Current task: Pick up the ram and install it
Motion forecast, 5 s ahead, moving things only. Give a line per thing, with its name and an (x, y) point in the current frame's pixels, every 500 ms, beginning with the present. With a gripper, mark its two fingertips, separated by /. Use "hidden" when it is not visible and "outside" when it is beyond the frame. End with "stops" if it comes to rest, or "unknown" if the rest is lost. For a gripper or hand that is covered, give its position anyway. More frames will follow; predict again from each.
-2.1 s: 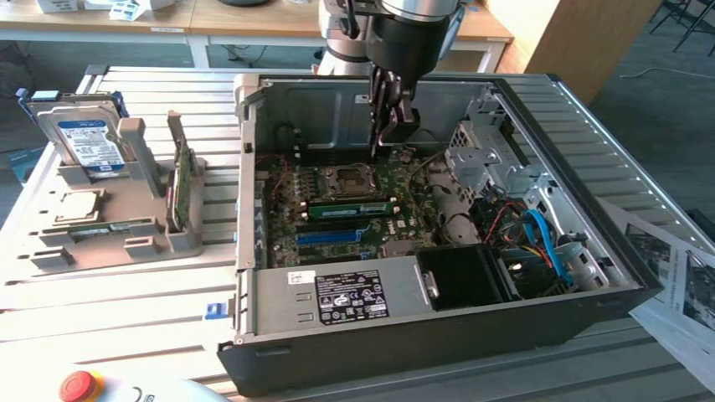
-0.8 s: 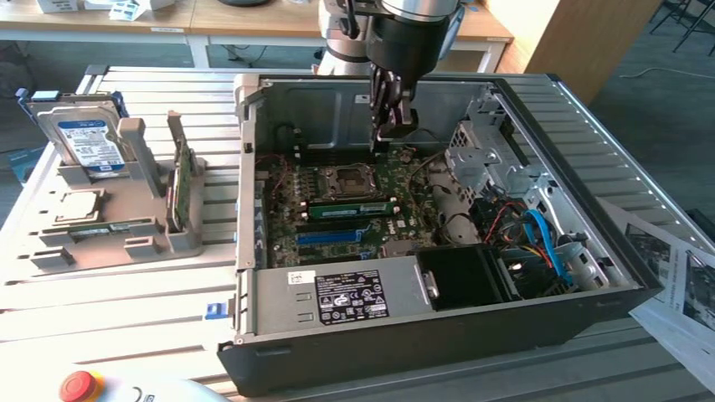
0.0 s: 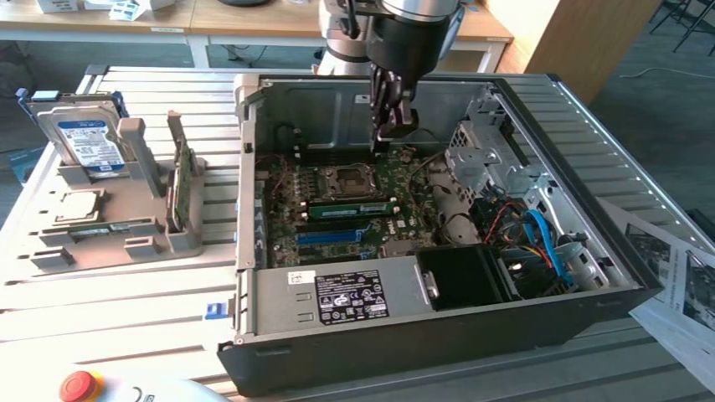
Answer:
gripper: (377, 151)/(377, 151) (380, 151)/(380, 151) (385, 151)/(385, 151) (398, 152)/(398, 152) (405, 152)/(405, 152) (409, 152)/(409, 152) (412, 152)/(412, 152) (412, 152)/(412, 152) (412, 153)/(412, 154) (411, 156)/(411, 157) (410, 160)/(410, 161)

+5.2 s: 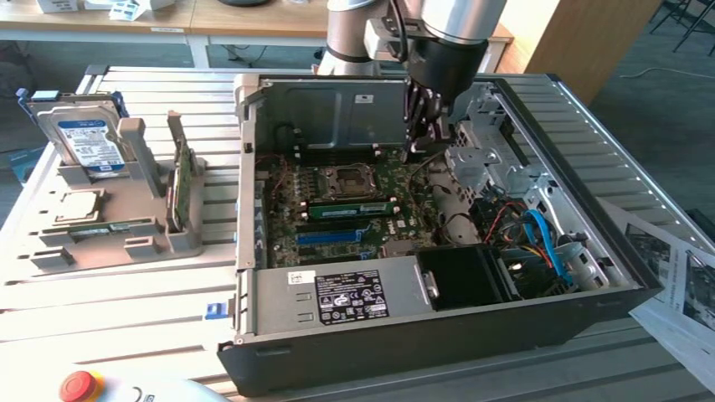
gripper: (409, 162)/(409, 162) (408, 166)/(408, 166) (407, 168)/(407, 168) (406, 171)/(407, 171) (405, 174)/(405, 175) (404, 178)/(405, 178) (404, 181)/(404, 181) (403, 184)/(403, 184) (402, 186)/(402, 187) stops

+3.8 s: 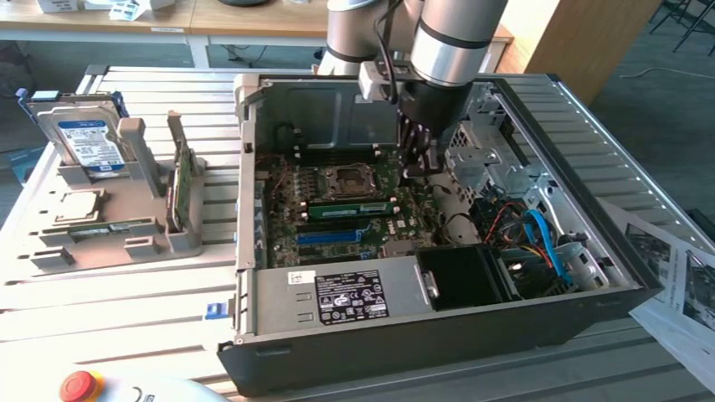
gripper: (402, 185)/(402, 186) (401, 188)/(402, 188) (401, 190)/(401, 190) (400, 192)/(400, 192) (400, 193)/(400, 194) (399, 195)/(399, 195) (399, 196)/(399, 196) stops

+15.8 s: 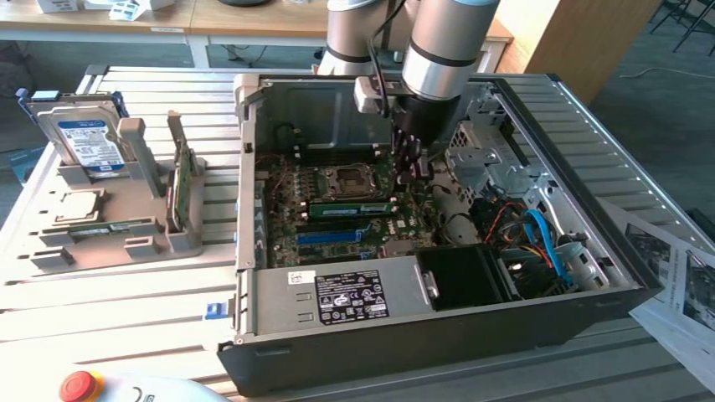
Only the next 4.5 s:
gripper: (396, 190)/(396, 191) (395, 191)/(395, 191) (390, 191)/(390, 191) (384, 191)/(384, 191) (377, 191)/(378, 192) (372, 192)/(372, 192) (366, 192)/(366, 192) (360, 192)/(360, 193) (355, 193)/(355, 193) (351, 193)/(351, 193)

